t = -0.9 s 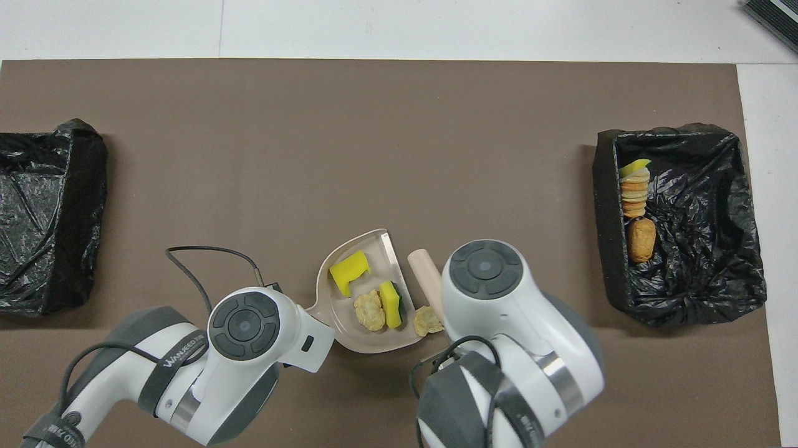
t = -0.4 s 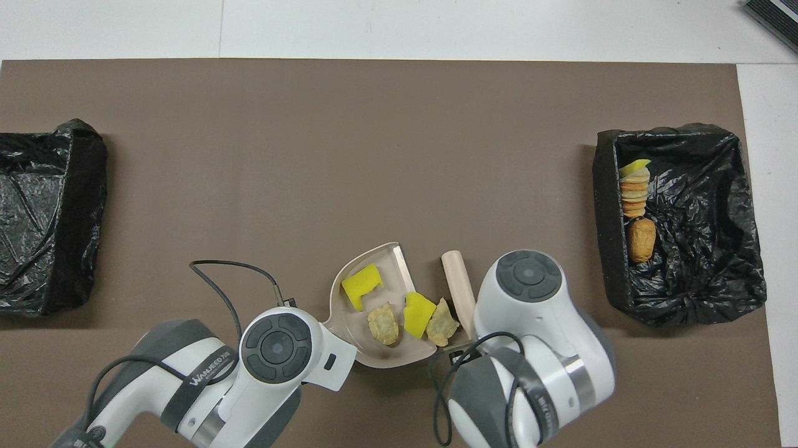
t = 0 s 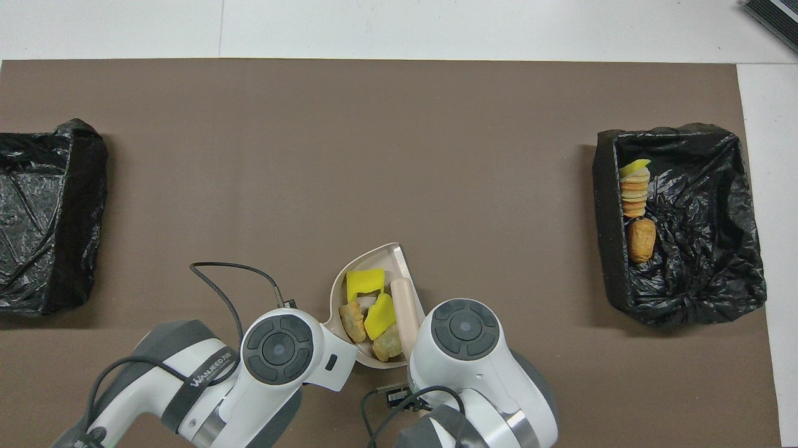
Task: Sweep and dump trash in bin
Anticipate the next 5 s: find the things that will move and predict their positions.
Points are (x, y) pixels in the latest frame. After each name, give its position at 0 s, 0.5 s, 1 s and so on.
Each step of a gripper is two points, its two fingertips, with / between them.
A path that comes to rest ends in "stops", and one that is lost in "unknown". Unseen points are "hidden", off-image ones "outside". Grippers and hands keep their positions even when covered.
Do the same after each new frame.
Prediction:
beige dustpan: (368, 309) (351, 279) (307, 235) (208, 187) (88, 198) (7, 208) (2, 207) hidden hidden (27, 198) (125, 167)
beige hand brush: (414, 348) (431, 313) (427, 317) (346, 374) stops
notched yellow sponge piece: (364, 283) (347, 251) (307, 204) (213, 155) (96, 163) (20, 169) (1, 175) (11, 189) (15, 195) hidden hidden
yellow sponge piece: (380, 316) (372, 284) (326, 239) (230, 193) (108, 204) (19, 213) (15, 215) (31, 222) (37, 224) hidden (37, 224)
tan oval food scrap: (353, 321) (339, 289) (294, 243) (197, 196) (78, 196) (1, 198) hidden (4, 224) (6, 225) hidden (6, 225)
tan angular food scrap: (388, 342) (383, 309) (332, 268) (235, 224) (108, 239) (25, 251) (8, 245) (8, 256) stops
robot's left gripper: (305, 347)/(300, 331) (282, 313)/(277, 297) (230, 259)/(228, 244) (118, 211)/(117, 194) outside outside outside outside outside outside (47, 218)/(36, 204)
robot's right gripper: (430, 402)/(416, 405) (445, 371)/(430, 372) (441, 375)/(426, 376) (351, 431)/(338, 432) (355, 427)/(334, 428) (390, 375)/(340, 374) (492, 295)/(445, 274) (617, 249)/(558, 232) (678, 241)/(610, 225) (700, 232)/(628, 218) (704, 235)/(631, 223)

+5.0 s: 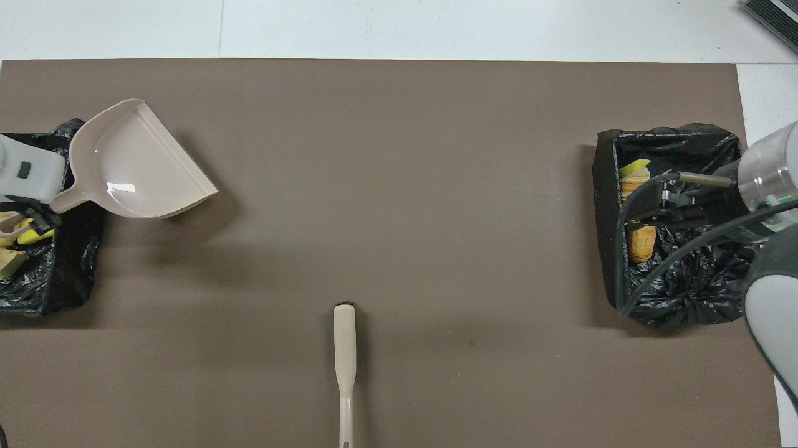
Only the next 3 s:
beige dustpan: (127, 167) (223, 159) (311, 155) (337, 175) stops
robot's left gripper: (49, 218)/(38, 204) (192, 217)/(178, 210) (304, 221)/(289, 218) (339, 235)/(324, 234) (319, 212)/(273, 215) (200, 161)/(145, 165) (127, 205)/(63, 200)

